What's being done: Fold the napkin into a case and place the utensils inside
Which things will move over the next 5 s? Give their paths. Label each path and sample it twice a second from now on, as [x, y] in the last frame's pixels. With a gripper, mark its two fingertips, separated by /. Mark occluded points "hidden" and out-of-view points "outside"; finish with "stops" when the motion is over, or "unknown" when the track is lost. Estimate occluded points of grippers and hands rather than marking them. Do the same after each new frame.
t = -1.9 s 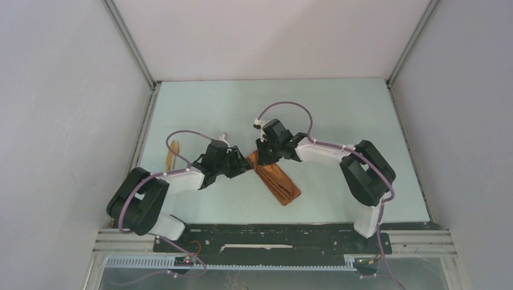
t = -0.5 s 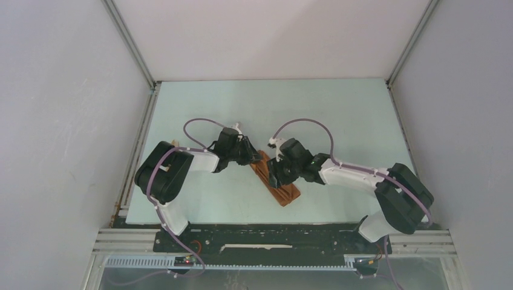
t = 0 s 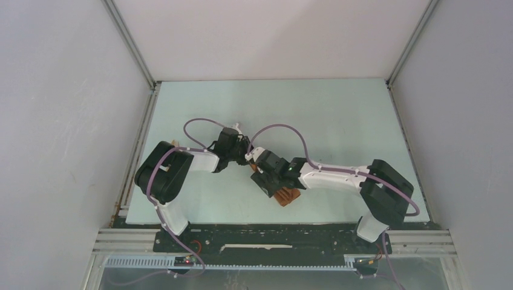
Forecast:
orange-brown napkin: [273, 178] [273, 178] [273, 178] [272, 179] [272, 182] [275, 190] [283, 190] [289, 184] [289, 183] stops
robot's left gripper: [260, 159]/[262, 157] [259, 158]/[262, 157] [259, 158]/[262, 157] [258, 158]/[261, 157] [251, 154]/[258, 152] [243, 160]/[253, 162] [273, 166]/[279, 172] [274, 158]/[281, 160] [281, 163]/[284, 163] [281, 161]/[286, 160] [272, 148]/[280, 148]
robot's right gripper: [267, 190]/[277, 178] [270, 193]/[279, 182] [268, 192]/[279, 181] [270, 188]/[272, 185] [276, 189]/[276, 189] [273, 193]/[273, 193] [287, 186]/[287, 186] [302, 171]/[307, 176] [296, 192]/[302, 195] [301, 193]/[309, 196] [284, 211]/[297, 211]

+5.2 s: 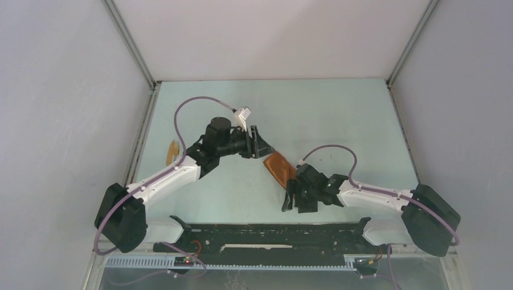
orange-brown napkin: [289, 178] [297, 153] [298, 144] [301, 144] [305, 145] [319, 141] [319, 141] [319, 140] [319, 139] [319, 139] [324, 134]
robot's left gripper: [266, 149]/[274, 149] [260, 153]/[268, 155] [274, 141]/[284, 140] [275, 145]/[283, 144] [290, 152]/[297, 150] [291, 144]/[302, 143] [312, 154]/[313, 153] [309, 145]/[315, 145] [305, 153]/[311, 152] [292, 158]/[300, 154] [300, 157]/[304, 151]
robot's right gripper: [283, 209]/[298, 211] [312, 142]/[324, 150] [315, 150]/[328, 156] [317, 142]/[324, 150] [325, 135]/[330, 142] [327, 122]/[331, 130] [329, 121]/[331, 129] [332, 114]/[334, 122] [334, 118]/[336, 127] [342, 120]/[348, 129] [343, 122]/[350, 130]

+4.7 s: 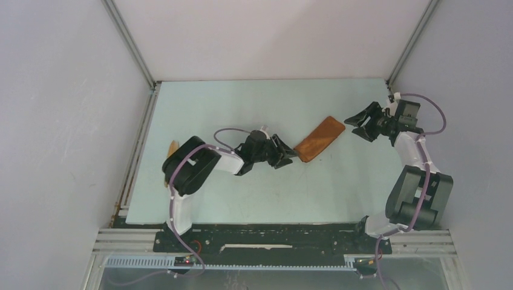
orange-brown napkin: [319, 139] [329, 129] [341, 119] [346, 117] stops
gold fork: [173, 163] [173, 163] [173, 163] [173, 163] [173, 163] [173, 163] [173, 163] [174, 163] [189, 160] [238, 151] [259, 158]
robot's left gripper: [293, 161]/[299, 154] [309, 147]/[312, 143] [326, 129]/[327, 126] [326, 142]/[330, 134] [232, 146]/[245, 142] [163, 167]/[176, 163] [167, 169]/[175, 167] [173, 164]/[178, 163] [183, 161]/[183, 161] [244, 150]/[244, 150] [272, 159]/[272, 159]
robot's right gripper: [345, 121]/[352, 130] [343, 118]/[350, 126] [347, 117]/[354, 125] [349, 118]/[356, 126] [313, 138]/[322, 142] [288, 157]/[296, 157] [289, 161]/[297, 161] [288, 161]/[296, 161] [291, 157]/[299, 159] [288, 156]/[294, 158] [283, 148]/[287, 148]

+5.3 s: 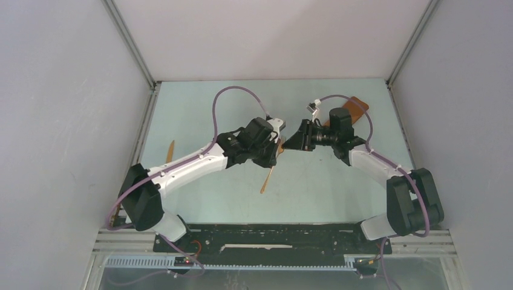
gold fork: [273, 163] [272, 165] [269, 164] [262, 156] [262, 158] [262, 160] [263, 160] [300, 136] [352, 102] [363, 97] [365, 99]
robot's left gripper: [276, 163]/[276, 163] [271, 168]/[283, 172] [275, 177]/[275, 177] [265, 166]/[265, 166] [264, 168]/[264, 168] [265, 170]/[265, 170] [266, 171]/[266, 171] [260, 167]/[266, 169] [257, 161]/[268, 167] [260, 165]/[271, 172] [261, 164]/[271, 172]
robot's right gripper: [281, 146]/[284, 147] [281, 147]/[281, 147] [279, 145]/[279, 144] [272, 149]/[277, 151] [265, 153]/[270, 154] [264, 153]/[267, 154] [263, 153]/[265, 153] [285, 136]/[285, 136] [362, 94]/[362, 94] [367, 93]/[367, 93] [368, 96]/[368, 96]

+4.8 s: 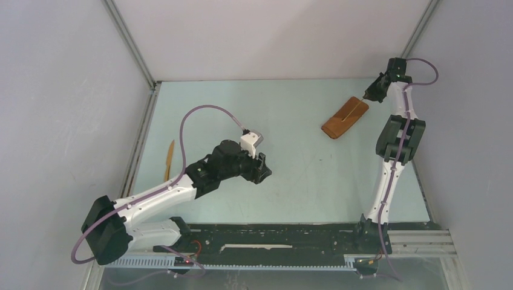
gold fork: [361, 101] [370, 96] [366, 102] [362, 110] [358, 113] [352, 118] [347, 122] stops
robot's left gripper: [260, 164]/[271, 172] [265, 166]/[275, 173] [266, 166]/[276, 173] [270, 166]/[280, 173] [305, 153]/[312, 156] [328, 145]/[329, 145] [332, 144]/[332, 144] [331, 143]/[331, 143] [324, 145]/[324, 145] [297, 160]/[298, 160] [207, 150]/[224, 142]
robot's right gripper: [366, 98]/[366, 98] [375, 93]/[375, 93] [370, 98]/[370, 98] [365, 107]/[365, 107] [361, 107]/[361, 107] [357, 111]/[357, 111] [354, 115]/[354, 115] [353, 114]/[354, 116] [350, 100]/[355, 104] [343, 103]/[346, 107] [339, 98]/[346, 104]

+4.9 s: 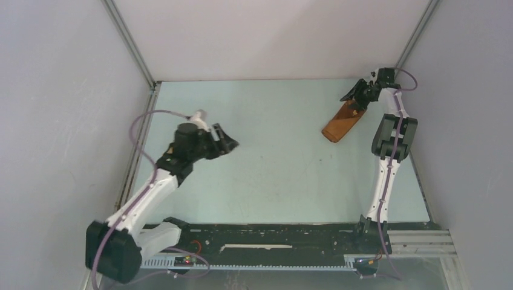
gold knife: [169, 163] [169, 163] [169, 163] [168, 163] [168, 163] [168, 163] [167, 163] [169, 163] [190, 158] [224, 157] [258, 156]
robot's left gripper: [224, 148]/[238, 143] [159, 175]/[177, 165] [163, 176]/[174, 173] [171, 173]/[171, 173] [194, 163]/[202, 161] [161, 167]/[173, 163] [161, 175]/[169, 172] [169, 171]/[169, 171] [190, 164]/[190, 164] [247, 163]/[247, 163] [268, 168]/[268, 168]
robot's right gripper: [341, 100]/[347, 106] [276, 119]/[283, 119] [266, 141]/[272, 141] [268, 139]/[274, 139] [268, 145]/[274, 147] [260, 163]/[265, 165] [260, 159]/[264, 160] [260, 159]/[264, 160] [263, 157]/[267, 159] [261, 153]/[266, 157] [268, 154]/[269, 155]

